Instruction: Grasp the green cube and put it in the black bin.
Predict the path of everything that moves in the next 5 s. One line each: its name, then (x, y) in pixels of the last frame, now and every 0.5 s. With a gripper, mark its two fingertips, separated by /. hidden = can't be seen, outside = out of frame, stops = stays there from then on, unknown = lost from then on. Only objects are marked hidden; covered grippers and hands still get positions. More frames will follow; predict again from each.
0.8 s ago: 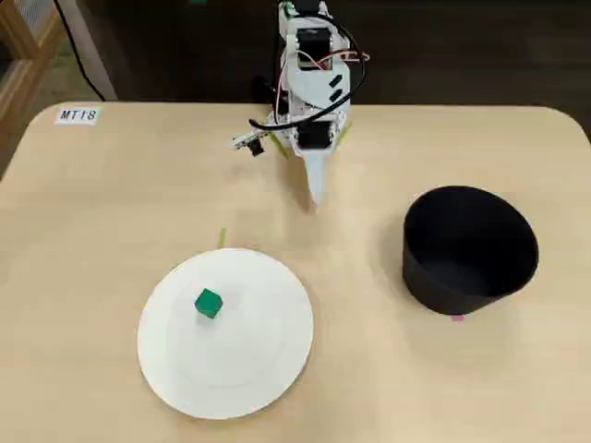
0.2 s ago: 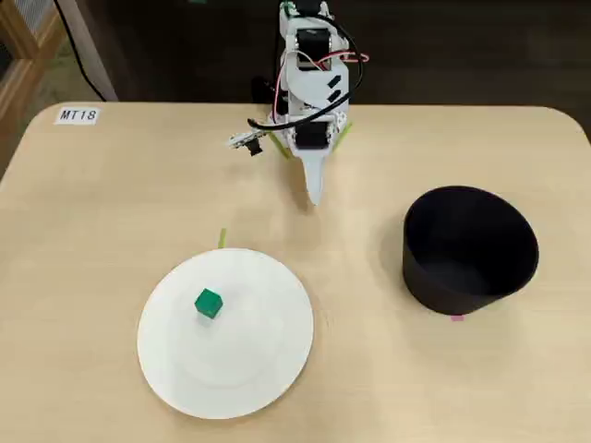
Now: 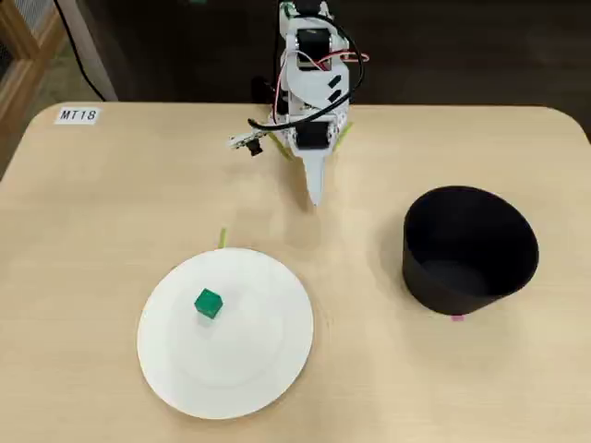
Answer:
green cube: (209, 304) (209, 304) (209, 304) (209, 304) (209, 304) (210, 303) (211, 302) (213, 301) (223, 297) (286, 277) (497, 207)
white robot gripper: (316, 205)/(314, 199) (343, 150)/(339, 147) (335, 230)/(333, 224) (246, 269)/(252, 256) (210, 302)/(230, 263) (207, 308)/(227, 271) (207, 308)/(223, 279) (207, 308)/(220, 288) (211, 310)/(226, 288) (276, 295)/(282, 273) (515, 221)/(484, 212)

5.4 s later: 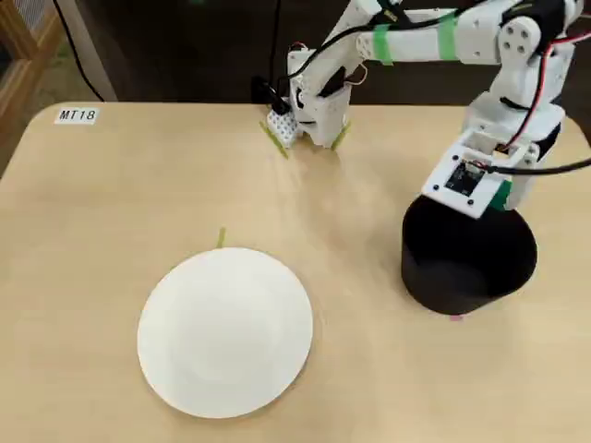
green cube: (498, 195) (467, 266) (424, 271) stops
white robot gripper: (511, 207)/(486, 191) (552, 238)/(491, 202) (429, 189)/(423, 186) (331, 163)/(328, 159) (321, 197)/(318, 192) (317, 203)/(315, 197) stops

